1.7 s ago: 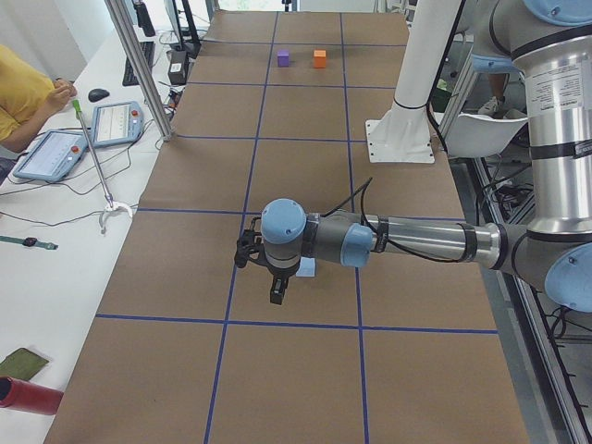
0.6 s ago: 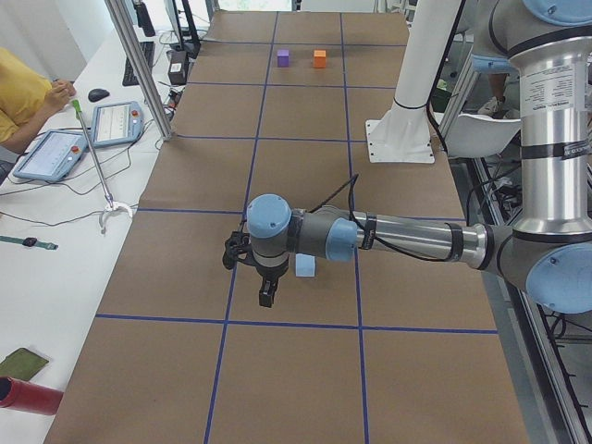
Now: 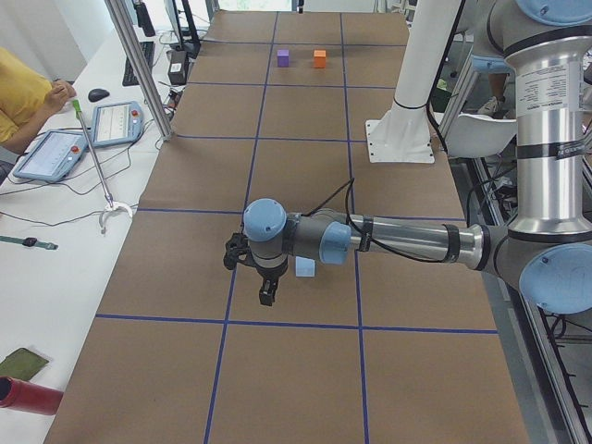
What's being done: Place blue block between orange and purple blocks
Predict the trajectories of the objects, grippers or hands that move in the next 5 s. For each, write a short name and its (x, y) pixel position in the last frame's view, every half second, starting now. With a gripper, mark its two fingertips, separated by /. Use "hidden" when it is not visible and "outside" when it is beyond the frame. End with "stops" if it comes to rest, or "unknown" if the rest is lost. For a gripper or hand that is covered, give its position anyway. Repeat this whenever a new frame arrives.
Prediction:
light blue block: (305, 265) (305, 265) (305, 265) (304, 261) (301, 242) (298, 224) (297, 192) (300, 142) (301, 108) stops
robot's left gripper: (271, 298)/(280, 268) (280, 270)/(285, 244) (300, 267)/(302, 243) (307, 273)/(309, 250) (311, 273)/(312, 250) (311, 266)/(311, 250) (303, 200)/(303, 186) (309, 139)/(308, 129) (307, 115)/(306, 106) (307, 107)/(307, 99) (307, 105)/(307, 93)
robot's right gripper: (302, 14)/(300, 8) (304, 18)/(303, 11) (305, 20)/(303, 13) (305, 21)/(304, 15) (305, 22)/(304, 16) (306, 23)/(304, 16) (305, 23)/(304, 17) (304, 22)/(302, 16) (304, 23)/(302, 18) (305, 27)/(302, 22) (305, 33)/(301, 28)

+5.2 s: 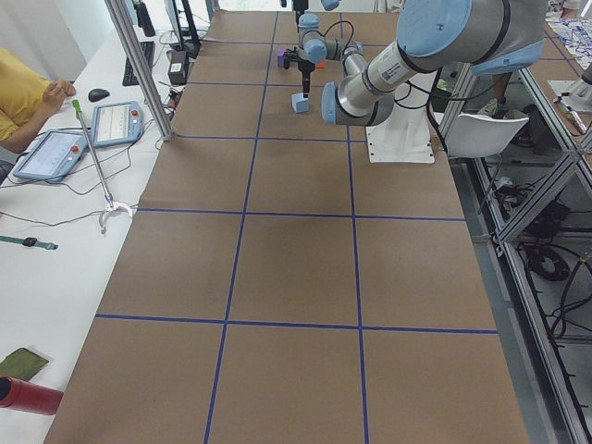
robot's left gripper: (306, 98)/(306, 86) (294, 92)/(293, 79) (277, 117)/(277, 102) (273, 130)/(272, 114) stops
robot's right gripper: (304, 38)/(301, 34) (299, 57)/(297, 53) (300, 80)/(297, 74) (304, 93)/(300, 87) (304, 100)/(300, 92) (303, 101)/(298, 93) (304, 104)/(299, 95) (306, 108)/(300, 98) (304, 110)/(299, 101) (297, 96)/(294, 89) (295, 55)/(296, 49)

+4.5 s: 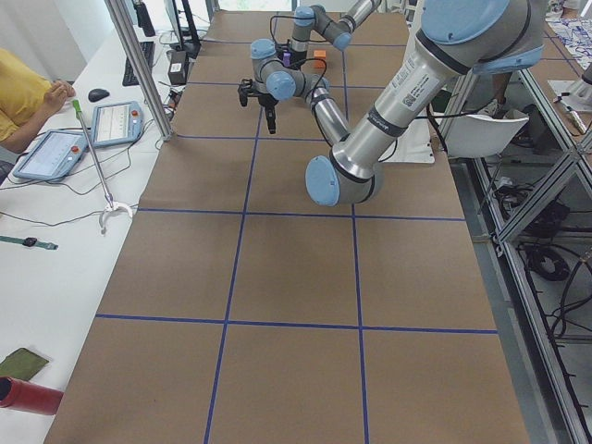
robot's left gripper: (273, 133)/(272, 117) (273, 131)/(271, 115) (274, 128)/(272, 112) (274, 127)/(272, 111) (274, 127)/(272, 111) (274, 127)/(272, 110) (275, 126)/(272, 110) (274, 126)/(271, 110) (275, 125)/(272, 109) (280, 125)/(277, 109) (278, 160)/(280, 142)
robot's right gripper: (296, 92)/(293, 86) (296, 53)/(297, 47) (300, 53)/(301, 47) (300, 55)/(302, 50) (303, 60)/(304, 54) (304, 62)/(304, 57) (302, 64)/(303, 58) (302, 64)/(303, 57) (302, 58)/(303, 50) (301, 40)/(302, 33) (301, 20)/(301, 14)

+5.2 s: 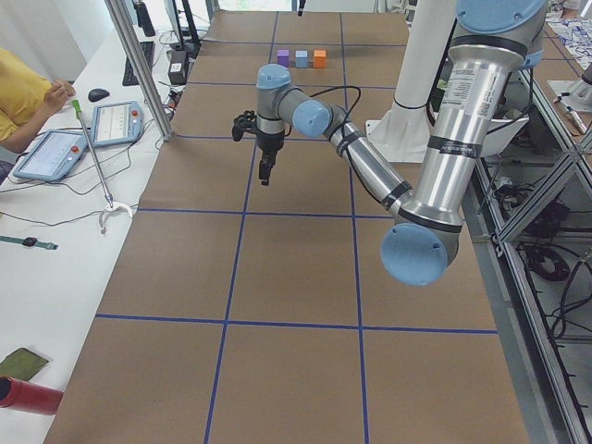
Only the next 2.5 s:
robot's left gripper: (265, 184)/(272, 165) (236, 235)/(249, 212) (219, 285)/(234, 256) (231, 298)/(244, 267) (238, 300)/(251, 269) (242, 305)/(254, 274)
robot's right gripper: (300, 17)/(301, 11) (296, 15)/(297, 9) (291, 10)/(291, 3) (292, 14)/(292, 7) stops

